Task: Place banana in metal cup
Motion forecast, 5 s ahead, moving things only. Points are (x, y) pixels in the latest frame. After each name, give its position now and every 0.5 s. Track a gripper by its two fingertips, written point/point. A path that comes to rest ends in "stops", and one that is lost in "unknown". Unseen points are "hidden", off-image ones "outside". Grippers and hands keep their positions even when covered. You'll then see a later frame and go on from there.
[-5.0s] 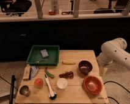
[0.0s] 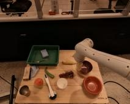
robot's right gripper: (79, 70)/(74, 58) (77, 69)/(72, 58) (76, 69)/(72, 58) (75, 69)/(71, 58) (74, 69)/(71, 58) (73, 69)/(71, 59) (73, 70)/(70, 59) (73, 70)/(71, 60) (73, 71)/(71, 60) (73, 70)/(71, 60) (71, 69)/(69, 60)

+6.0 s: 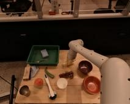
yellow banana: (68, 64) (65, 65) (63, 66) (60, 67) (57, 68) (54, 69) (51, 70) (49, 71) (46, 72) (43, 74) (40, 76)
robot's right gripper: (68, 63)/(68, 63) (68, 62)/(68, 61) (65, 62)/(64, 61) (61, 63)/(61, 63) (58, 66)/(58, 65) (57, 67)/(56, 66) (53, 68)/(52, 67) (50, 70)/(49, 69) (46, 72)/(45, 71) (43, 74)/(42, 74) (39, 77)/(38, 76)

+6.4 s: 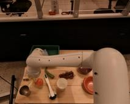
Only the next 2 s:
yellow banana: (32, 82) (30, 84) (27, 86) (24, 88) (22, 90)
robot's right gripper: (33, 82)/(32, 81) (31, 84)/(30, 83) (29, 84)/(28, 84) (24, 87)/(23, 87) (22, 90)/(21, 89)

